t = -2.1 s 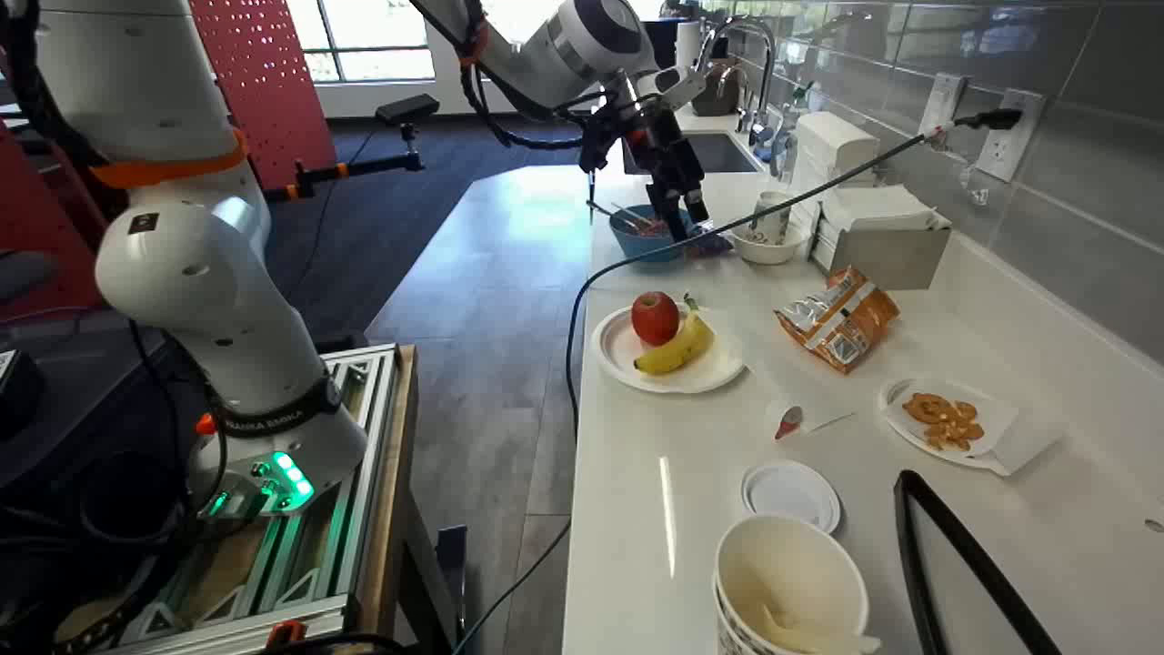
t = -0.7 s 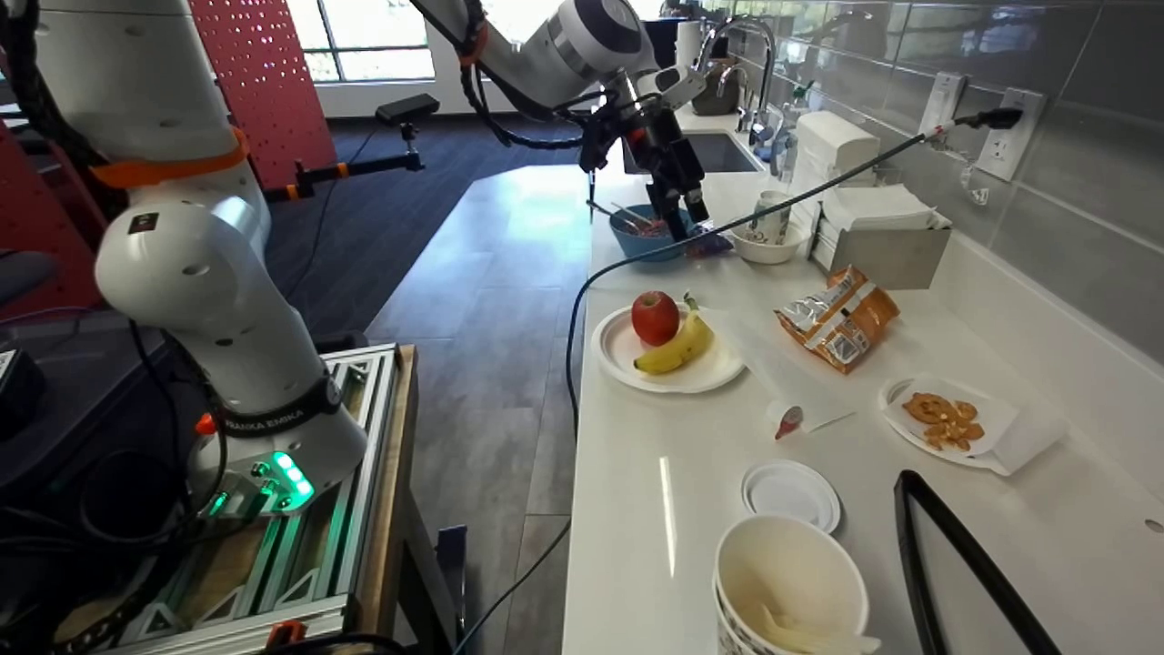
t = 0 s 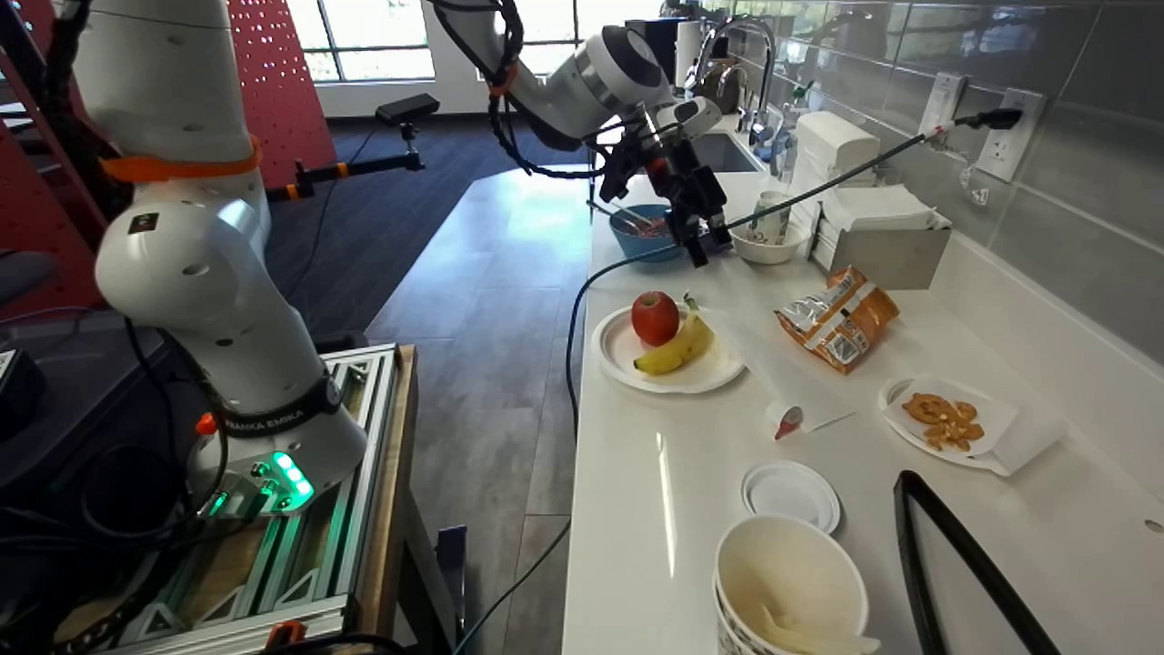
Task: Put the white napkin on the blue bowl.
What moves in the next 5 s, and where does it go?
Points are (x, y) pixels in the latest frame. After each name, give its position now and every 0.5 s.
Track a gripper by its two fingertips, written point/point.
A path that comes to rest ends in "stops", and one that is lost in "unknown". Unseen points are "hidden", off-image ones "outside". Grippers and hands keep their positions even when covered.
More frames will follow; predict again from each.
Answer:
white napkin: (773, 362) (773, 362) (773, 362) (773, 362) (774, 363) (777, 368) (783, 372) (796, 373) stops
white paper plate: (669, 348) (669, 348) (669, 348) (669, 348) (669, 348) (666, 350) (667, 351) (680, 348) (696, 347) (693, 364) (693, 369)
red apple: (655, 317) (655, 317) (655, 317) (655, 317) (655, 317) (655, 318) (658, 319) (671, 319) (688, 316) stops
yellow banana: (678, 348) (678, 348) (678, 348) (678, 348) (678, 348) (675, 350) (675, 352) (686, 350) (703, 348) (702, 364) (700, 369)
gripper: (726, 244)/(704, 265) (736, 265)/(714, 287) (733, 275)/(710, 296) (733, 286)/(708, 307) (736, 291)/(710, 310) (739, 299)/(715, 315) (744, 304)/(716, 319) (745, 319)/(725, 326) (736, 334)/(733, 334) (734, 330)/(731, 330) (733, 324)/(730, 324)

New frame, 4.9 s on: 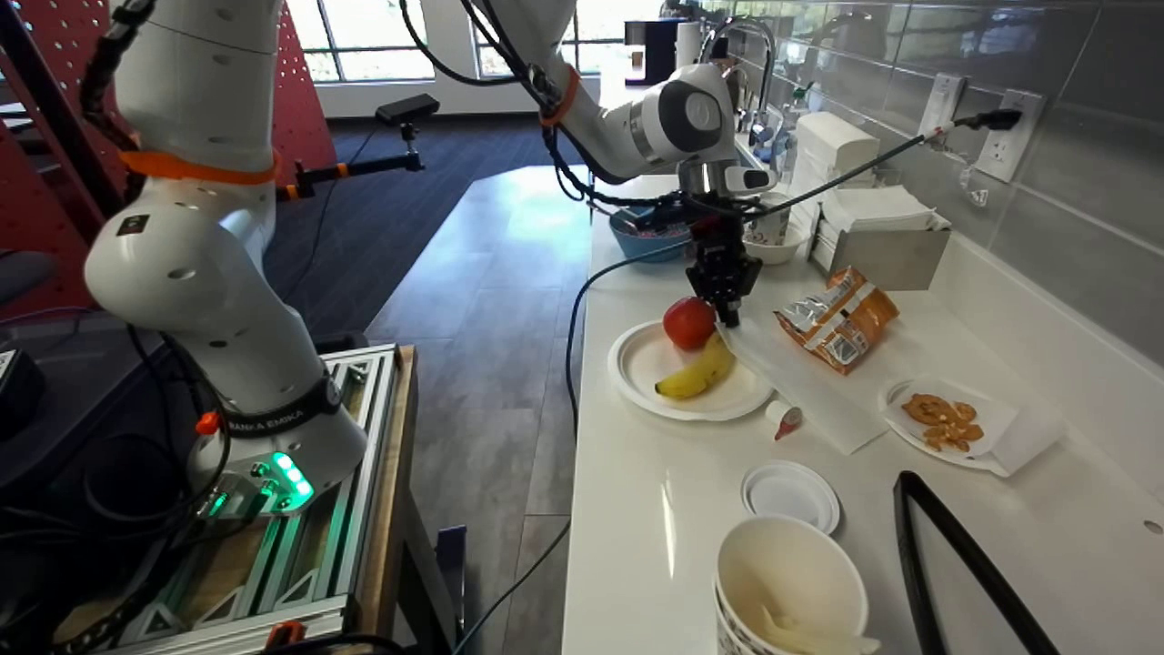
white napkin: (802, 382) (800, 360) (772, 337) (740, 302) (706, 258) (674, 205) (661, 162) (657, 127) (674, 125) (682, 148) (677, 189)
gripper: (733, 325)/(730, 325) (738, 298)/(735, 298) (724, 269)/(721, 270) (691, 242)/(688, 242) (672, 193)/(670, 194) (648, 142)/(645, 143) (636, 96)/(635, 98) (646, 69)/(644, 71) (663, 60)/(662, 62) (683, 102)/(682, 104) (687, 167)/(686, 169)

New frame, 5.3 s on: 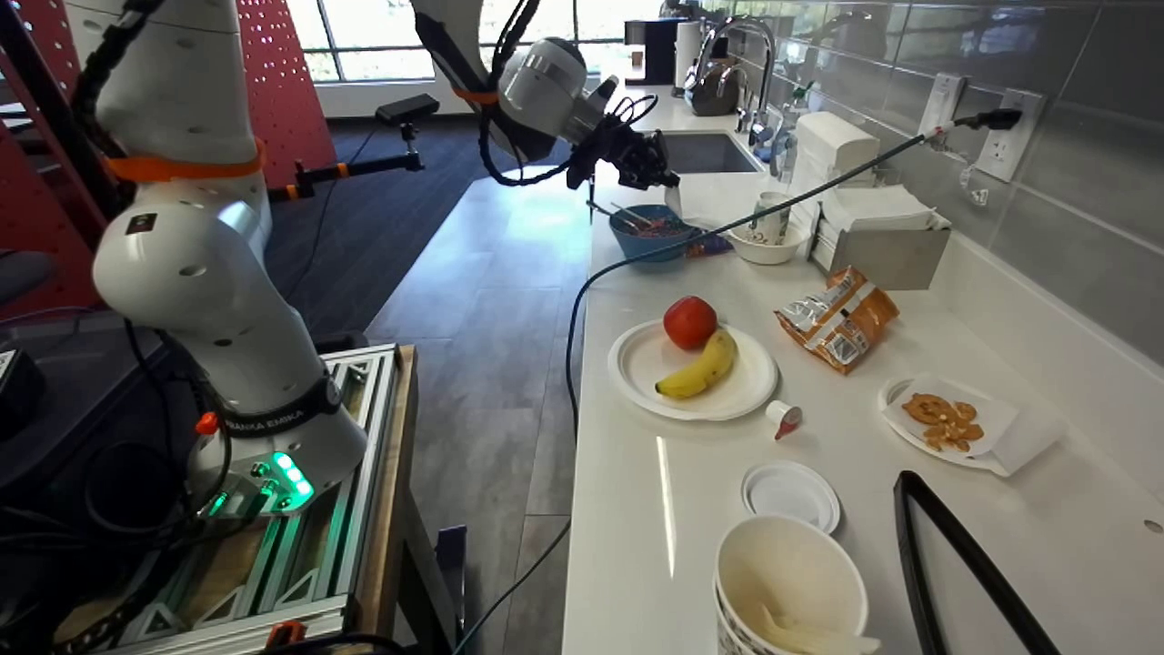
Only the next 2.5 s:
gripper: (678, 182)/(676, 184) (659, 200)/(657, 201) (640, 207)/(638, 208) (631, 207)/(618, 212) (635, 180)/(600, 192) (650, 162)/(608, 160)

